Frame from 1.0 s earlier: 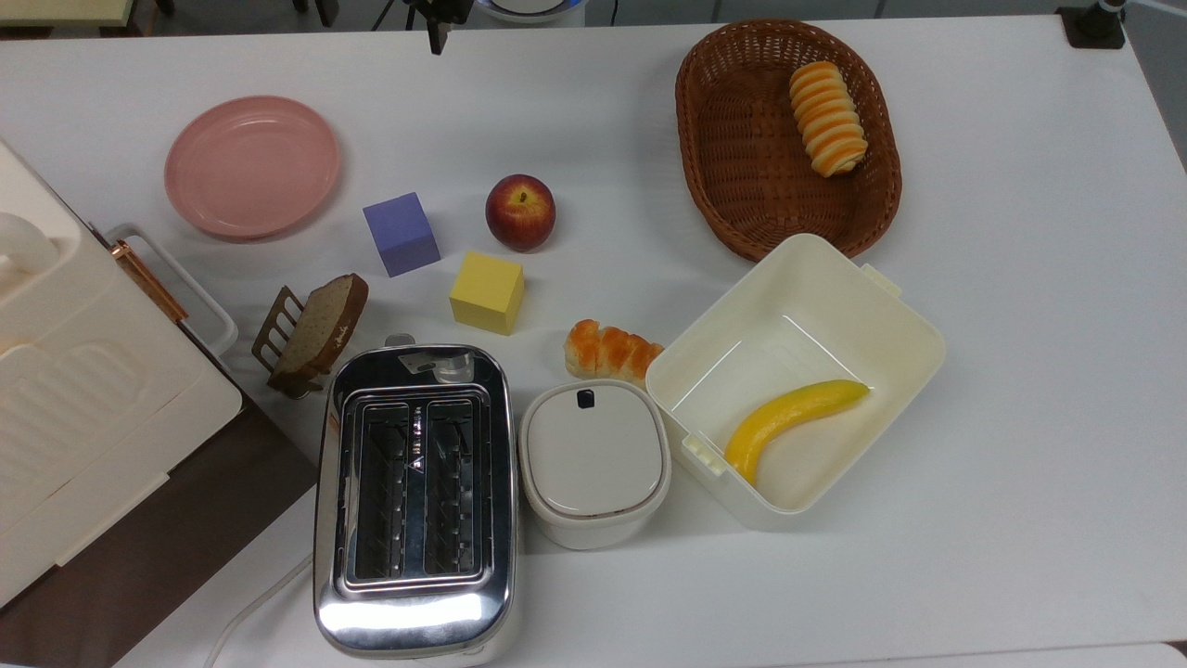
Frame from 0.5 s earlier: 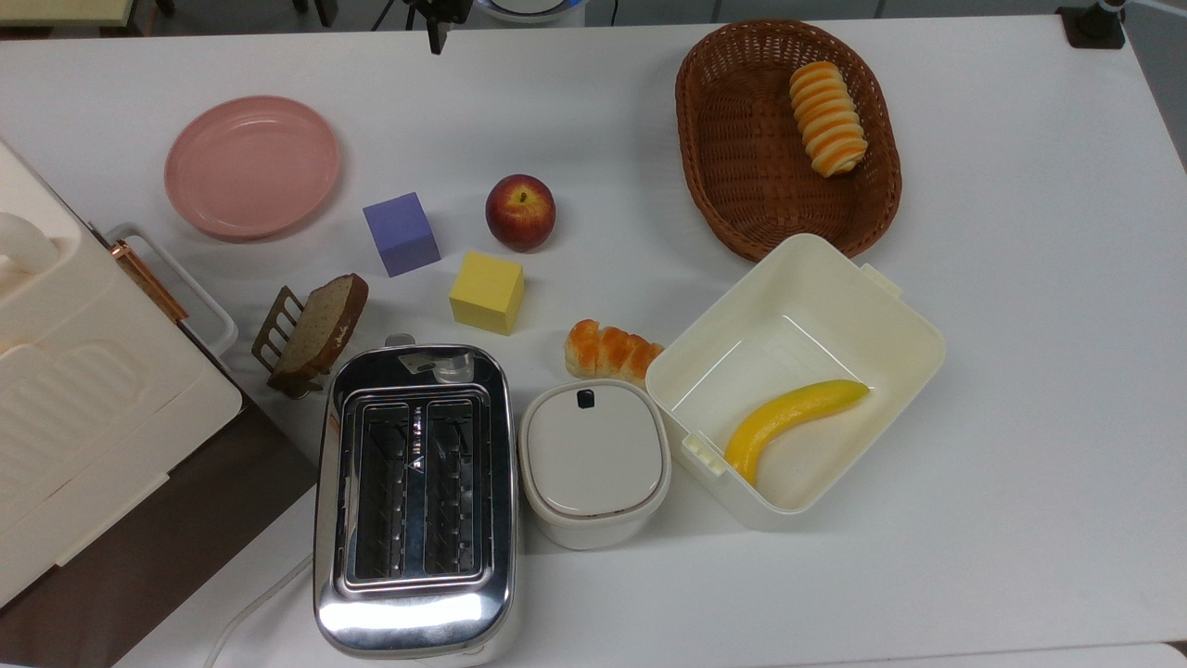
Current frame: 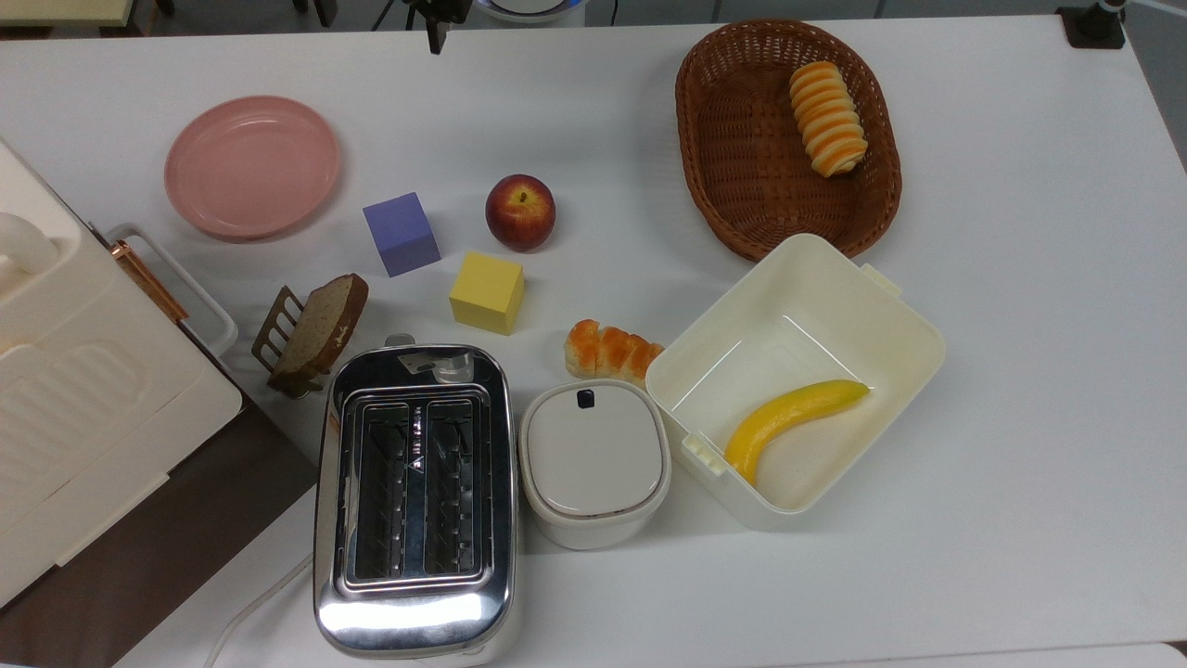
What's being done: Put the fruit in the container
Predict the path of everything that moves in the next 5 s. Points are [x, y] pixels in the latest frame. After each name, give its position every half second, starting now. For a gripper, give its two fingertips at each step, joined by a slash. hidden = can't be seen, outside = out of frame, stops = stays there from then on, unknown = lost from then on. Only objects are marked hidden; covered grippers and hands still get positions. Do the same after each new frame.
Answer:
red apple: [521, 212] [521, 212] [521, 212] [521, 212] [521, 212] [522, 212] [524, 213] [528, 215] [545, 226] [621, 269] [704, 343]
gripper: [335, 24]/[431, 48] [361, 41]/[452, 64] [438, 107]/[518, 134] [456, 153]/[530, 179] [479, 201]/[551, 223] [494, 206]/[566, 227] [497, 209]/[567, 230] [502, 212]/[562, 230] [500, 218]/[560, 246] [591, 237]/[664, 267] [666, 332]/[747, 360]

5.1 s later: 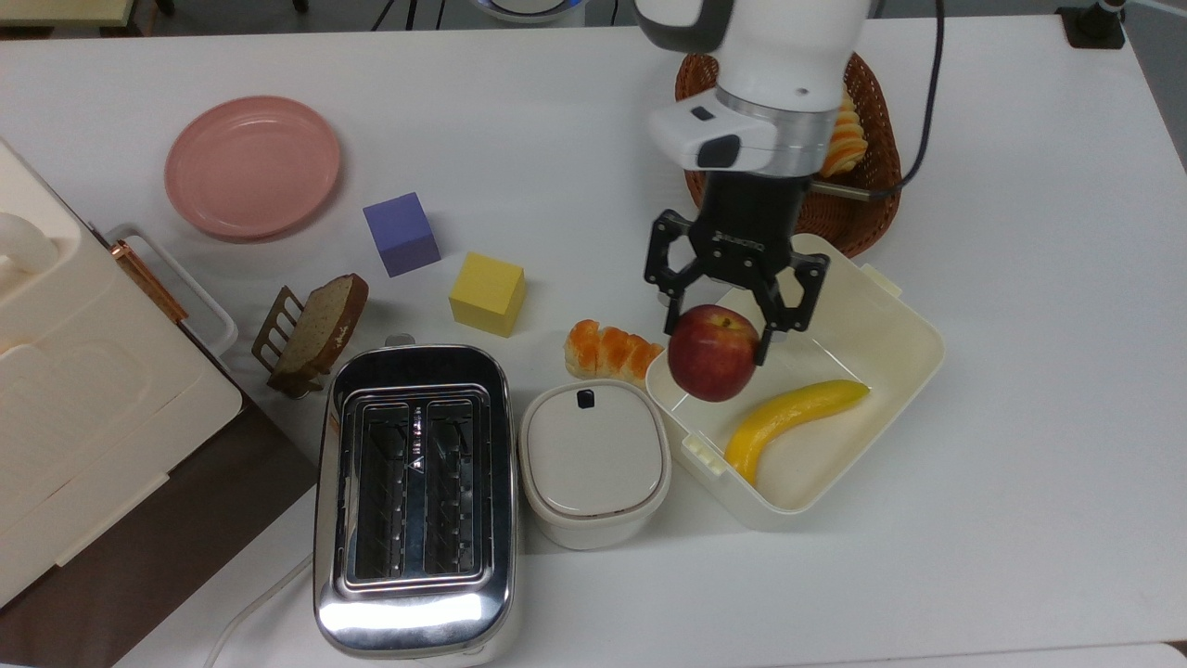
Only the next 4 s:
red apple: [714, 353] [748, 349] [746, 359] [720, 405] [704, 418] [687, 378] [689, 357] stops
yellow banana: [784, 416] [784, 416] [786, 416] [795, 416] [792, 404] [773, 368] [771, 349] stops
cream plastic container: [796, 379] [796, 379] [796, 379] [795, 378] [785, 363] [764, 331] [762, 321] stops
orange-topped bread roll: [618, 354] [618, 354] [618, 354] [617, 354] [610, 350] [593, 338] stops
brown wicker basket: [788, 143] [788, 143] [788, 143] [788, 143] [787, 137] [784, 119] [783, 109] stops
striped spiral pastry: [827, 119] hidden hidden hidden hidden [826, 99] stops
gripper: [674, 334]/[755, 363] [711, 333]/[794, 358] [719, 337]/[799, 360] [711, 332]/[804, 358] [676, 322]/[762, 356] [529, 194]/[612, 235] [490, 121]/[581, 161] [408, 69]/[503, 103] [355, 37]/[449, 68]

